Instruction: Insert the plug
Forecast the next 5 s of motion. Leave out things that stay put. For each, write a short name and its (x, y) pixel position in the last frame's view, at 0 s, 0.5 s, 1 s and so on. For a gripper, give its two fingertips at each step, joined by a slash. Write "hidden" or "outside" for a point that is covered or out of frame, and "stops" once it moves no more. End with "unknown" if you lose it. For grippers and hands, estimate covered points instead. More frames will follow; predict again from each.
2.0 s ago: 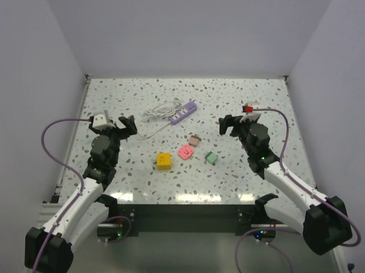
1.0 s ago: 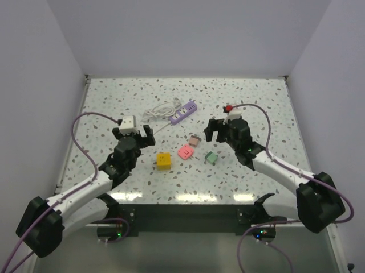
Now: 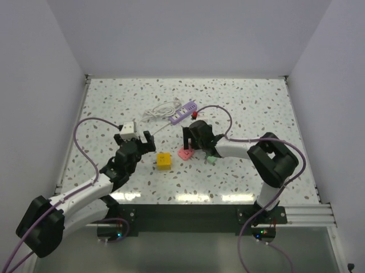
brown-pink plug: hidden hidden hidden (179, 142) hidden hidden hidden (170, 139) (171, 132) (178, 131) (179, 132)
robot's left gripper: (133, 137)/(152, 136) (133, 138)/(152, 136) (146, 138)/(163, 140) (162, 140)/(177, 146) (168, 140)/(180, 146) (172, 143)/(181, 148) (181, 147)/(184, 150) (170, 132)/(172, 135) (170, 123)/(172, 128) (178, 125)/(179, 130) (178, 125)/(179, 129)
robot's right gripper: (186, 143)/(202, 140) (192, 141)/(201, 140) (188, 140)/(195, 135) (178, 148)/(183, 139) (176, 156)/(180, 147) (175, 157)/(178, 147) (175, 159)/(183, 140) (175, 149)/(188, 130) (175, 138)/(183, 124) (177, 137)/(179, 126) (179, 138)/(182, 127)

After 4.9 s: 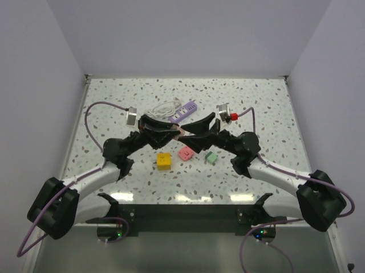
brown-pink plug: (179, 132) (180, 133) (185, 131) (194, 129) (200, 124) (203, 122) (203, 123) (203, 123) (203, 123) (205, 122) (204, 126)
yellow cube socket: (164, 161) (164, 161) (164, 161) (164, 161) (164, 161) (164, 161) hidden hidden hidden (185, 154) (185, 155)
pink square adapter: (186, 153) (186, 153) (186, 153) (186, 153) (186, 153) (186, 153) (186, 153) (186, 153) (187, 152) (195, 148) (195, 147)
robot's left gripper: (178, 125)/(179, 130) (179, 126)/(180, 131) (184, 128)/(185, 133) (161, 110)/(172, 125) (148, 138)/(166, 139) (151, 155)/(170, 158) (153, 154)/(172, 159) (156, 156)/(171, 160) (166, 150)/(178, 157) (181, 146)/(189, 156) (179, 144)/(190, 160)
robot's right gripper: (179, 138)/(181, 127) (179, 139)/(181, 129) (180, 139)/(180, 134) (191, 136)/(194, 130) (199, 125)/(203, 121) (200, 127)/(205, 123) (200, 127)/(205, 124) (200, 127)/(205, 123) (201, 128)/(205, 124) (202, 127)/(207, 123) (203, 129)/(208, 126)

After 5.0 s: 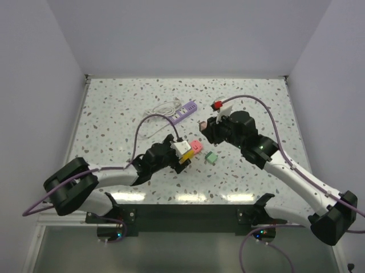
brown-pink plug: (204, 126) hidden hidden hidden (188, 147) (187, 147) (187, 147) (185, 147) (185, 147) (185, 147) hidden
robot's left gripper: (178, 144)/(189, 160) (162, 135)/(178, 145) (156, 138)/(173, 146) (156, 139)/(172, 147) (156, 140)/(171, 148) (156, 139)/(172, 148) (157, 140)/(172, 149) (158, 141)/(173, 150) stops
robot's right gripper: (202, 131)/(208, 128) (195, 138)/(199, 134) (187, 149)/(190, 144) (188, 150)/(191, 145) (188, 150)/(191, 145) (188, 150)/(191, 145) (186, 150)/(189, 145) (185, 150)/(188, 145) stops

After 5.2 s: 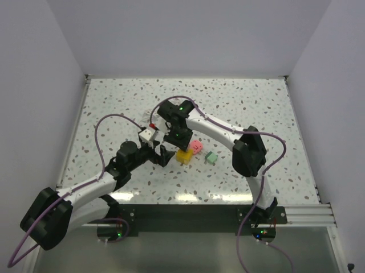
yellow cube socket: (184, 155) (183, 155) (182, 155) (181, 150) (181, 143) (178, 143) (175, 143) stops
robot's right gripper: (185, 152)/(186, 147) (183, 154)/(185, 149) (182, 154)/(184, 149) (181, 145)/(185, 141) (183, 136)/(187, 134) (182, 135)/(187, 133) (181, 138)/(191, 134) (192, 136)/(205, 131) (205, 143)/(221, 137) (204, 159)/(218, 151) (207, 163)/(218, 157)

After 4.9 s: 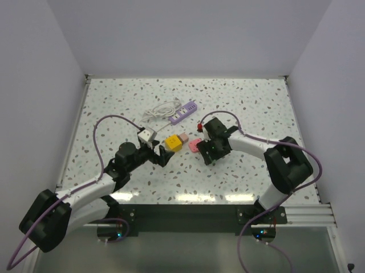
green plug: (212, 158) hidden hidden hidden hidden hidden hidden hidden (179, 140) (175, 138) (174, 137)
robot's left gripper: (159, 142)/(174, 151) (160, 142)/(174, 152) (164, 145)/(176, 154) (172, 148)/(181, 157) (177, 149)/(182, 157) (181, 152)/(184, 159) (183, 154)/(184, 158) (183, 151)/(184, 155) (176, 140)/(178, 144) (172, 137)/(174, 142) (171, 137)/(173, 142)
robot's right gripper: (207, 163)/(218, 157) (206, 161)/(213, 156) (183, 163)/(187, 154) (182, 164)/(187, 156) (184, 161)/(189, 152) (185, 162)/(189, 153) (184, 161)/(188, 152) (180, 159)/(188, 141) (186, 135)/(201, 116) (183, 133)/(190, 120) (179, 139)/(181, 127)

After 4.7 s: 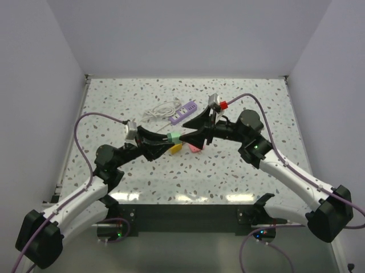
green plug: (174, 138) (173, 137) (175, 136) (177, 136) (177, 135) (177, 132) (177, 130) (176, 136) stops
robot's left gripper: (172, 137)/(174, 142) (171, 137)/(173, 142) (172, 134)/(174, 140) (175, 135)/(176, 141) (173, 131)/(177, 143) (160, 129)/(171, 143) (148, 128)/(163, 136) stops
robot's right gripper: (180, 137)/(183, 125) (178, 140)/(179, 129) (177, 140)/(178, 131) (177, 141)/(177, 133) (177, 141)/(177, 135) (177, 120)/(180, 115) (177, 129)/(181, 126) (174, 136)/(178, 133) (176, 136)/(180, 133) (173, 137)/(177, 134) (173, 137)/(177, 133)

